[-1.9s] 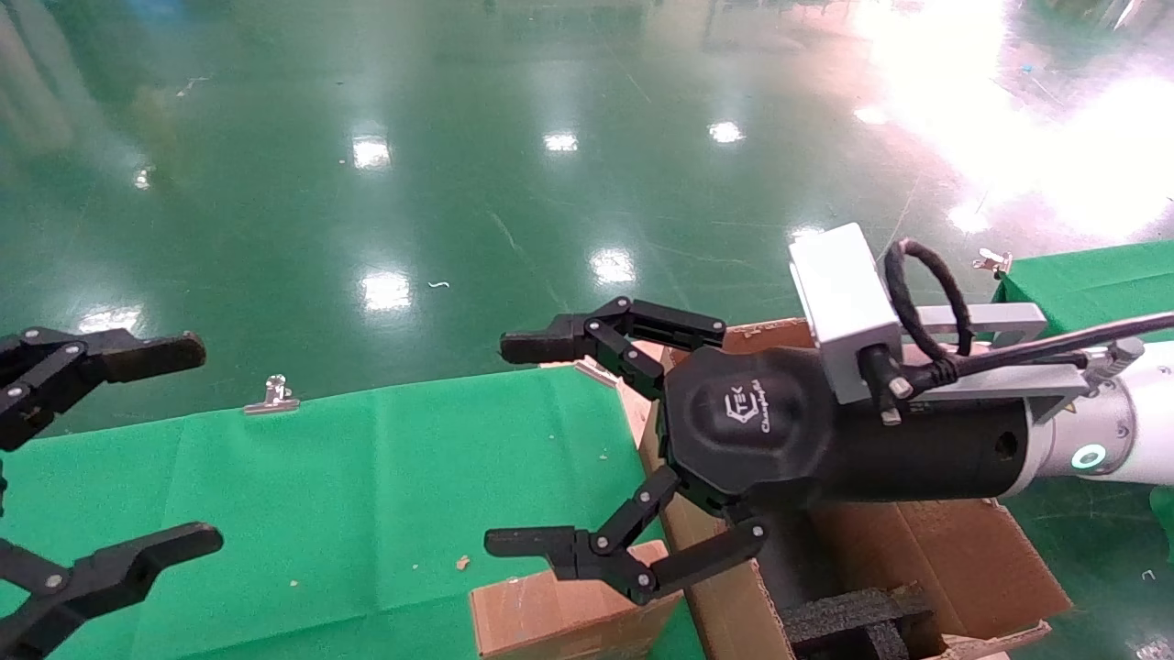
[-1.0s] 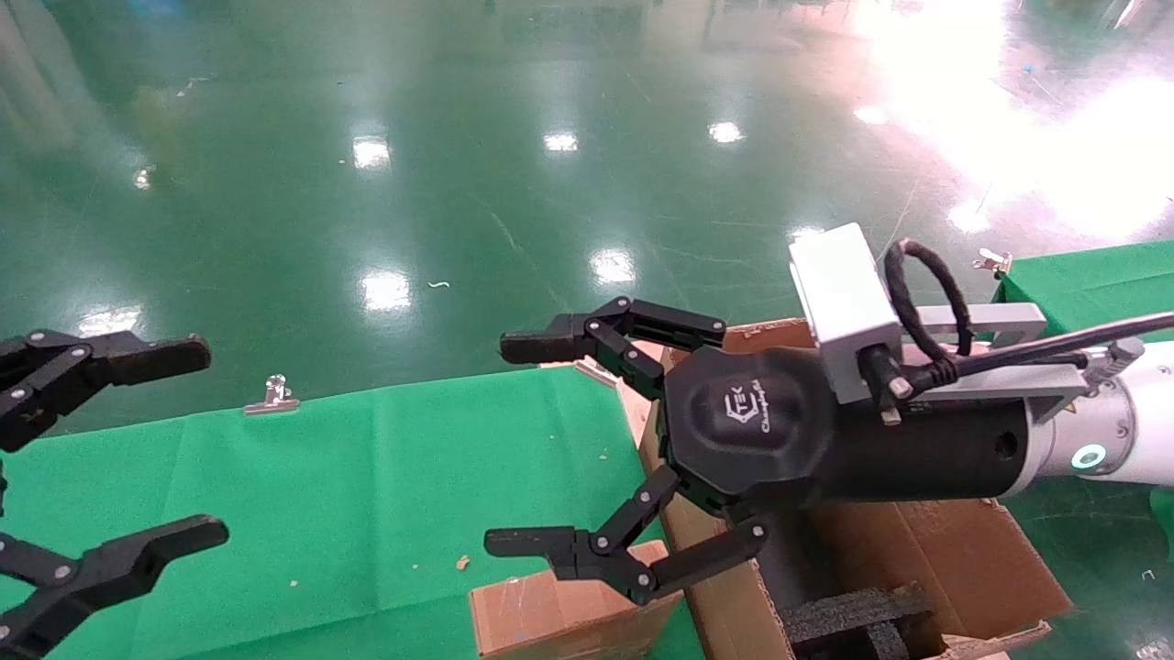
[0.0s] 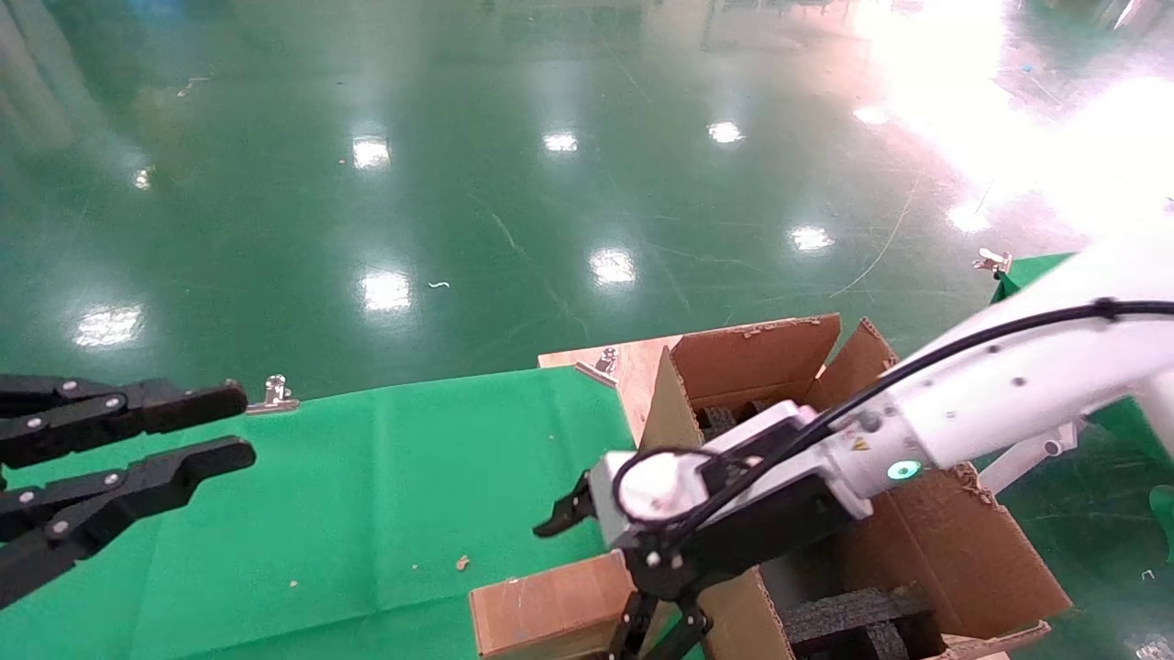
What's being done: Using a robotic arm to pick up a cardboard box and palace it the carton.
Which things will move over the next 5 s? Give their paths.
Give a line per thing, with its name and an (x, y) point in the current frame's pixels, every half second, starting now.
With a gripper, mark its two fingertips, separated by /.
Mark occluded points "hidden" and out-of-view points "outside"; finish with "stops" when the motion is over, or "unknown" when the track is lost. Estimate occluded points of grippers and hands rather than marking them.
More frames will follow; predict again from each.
small brown cardboard box: (572, 618) (572, 618) (572, 618) (572, 618) (572, 618) (578, 614) (558, 440) (642, 348) (777, 290) (883, 361) (921, 426)
robot's left gripper: (102, 487)/(93, 417) (105, 458)/(103, 441) (105, 454)/(104, 444) (104, 474)/(98, 427) (88, 519)/(75, 397) (65, 553)/(50, 381) stops
robot's right gripper: (560, 656)/(539, 543) (598, 647)/(566, 551) (605, 644)/(568, 554) (602, 647)/(566, 560) (593, 636)/(568, 573) (579, 593)/(569, 567) (574, 423)/(567, 405) (612, 338)/(607, 321) (793, 280)/(789, 264) (910, 342)/(908, 326) (931, 402)/(934, 389)

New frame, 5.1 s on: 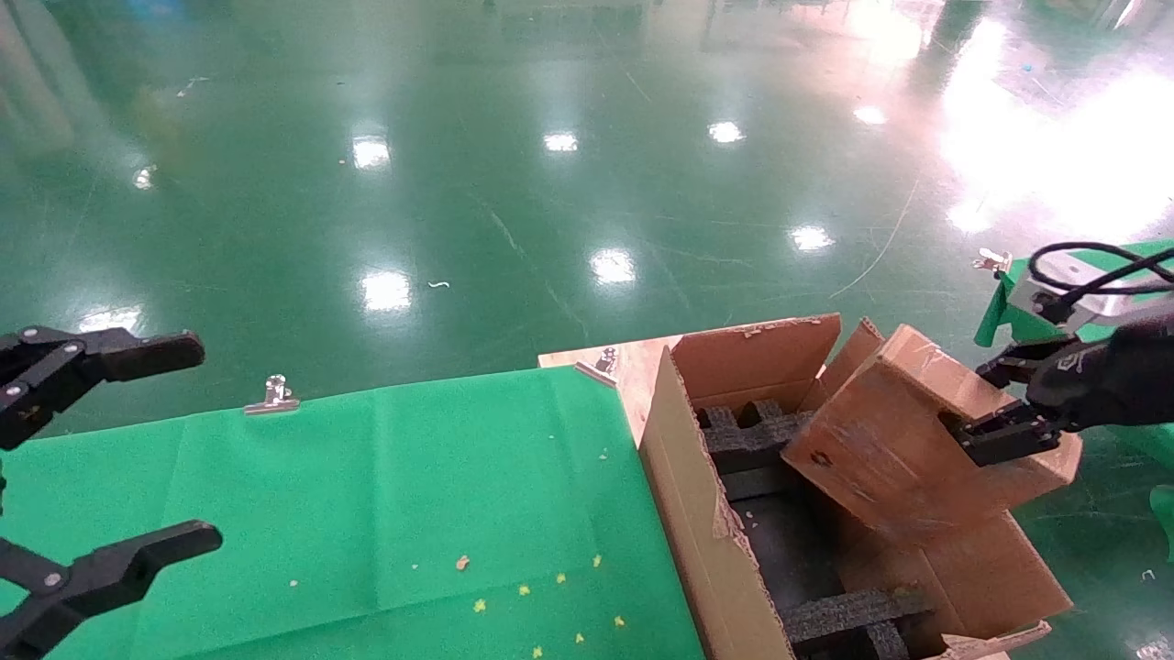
small brown cardboard box: (926, 438) (926, 447) (917, 447) (928, 453) (925, 471) (910, 489) (893, 500) (882, 508) (875, 515) (873, 519) (838, 533)
robot's right gripper: (931, 406)/(935, 394) (931, 417)/(939, 410) (928, 422)/(937, 416) (938, 421)/(948, 417) (941, 440)/(953, 437) (921, 458)/(931, 455) (902, 475)/(913, 472) (889, 490)/(899, 486) (880, 500)/(889, 497) (878, 503)/(890, 498) (869, 491)/(898, 479)

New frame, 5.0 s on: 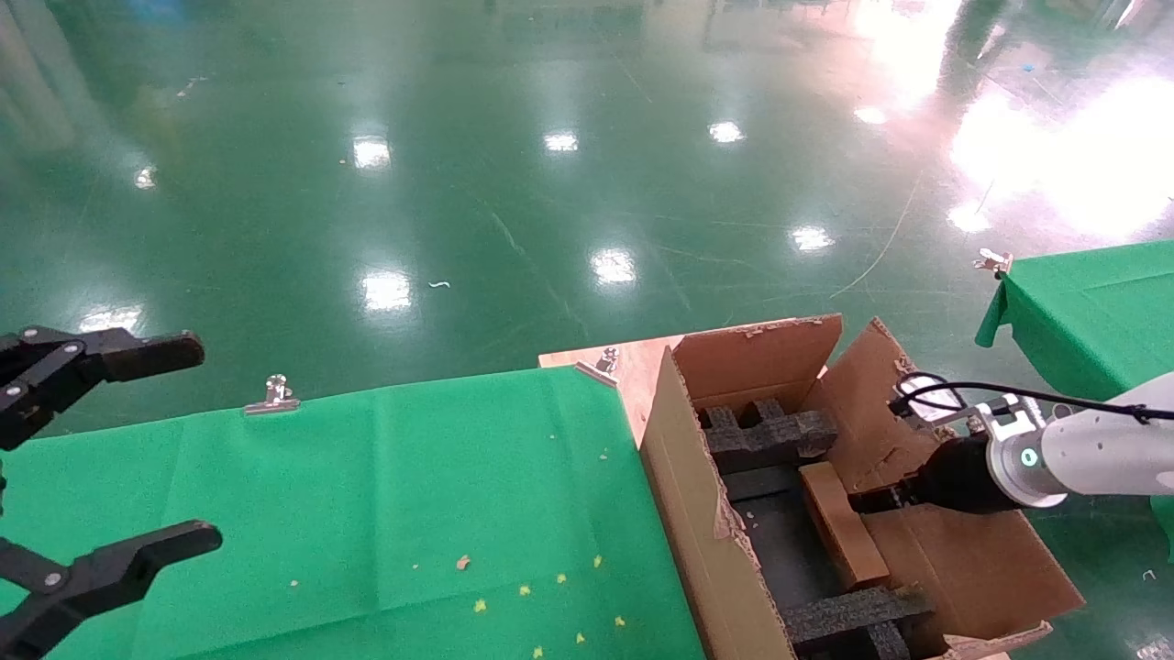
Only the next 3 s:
robot's right gripper: (869, 491)/(898, 479) (808, 403)/(854, 380) (673, 398)/(717, 356) (597, 444)/(633, 391) (557, 459)/(588, 387) (508, 488)/(531, 386) (485, 512)/(499, 383)

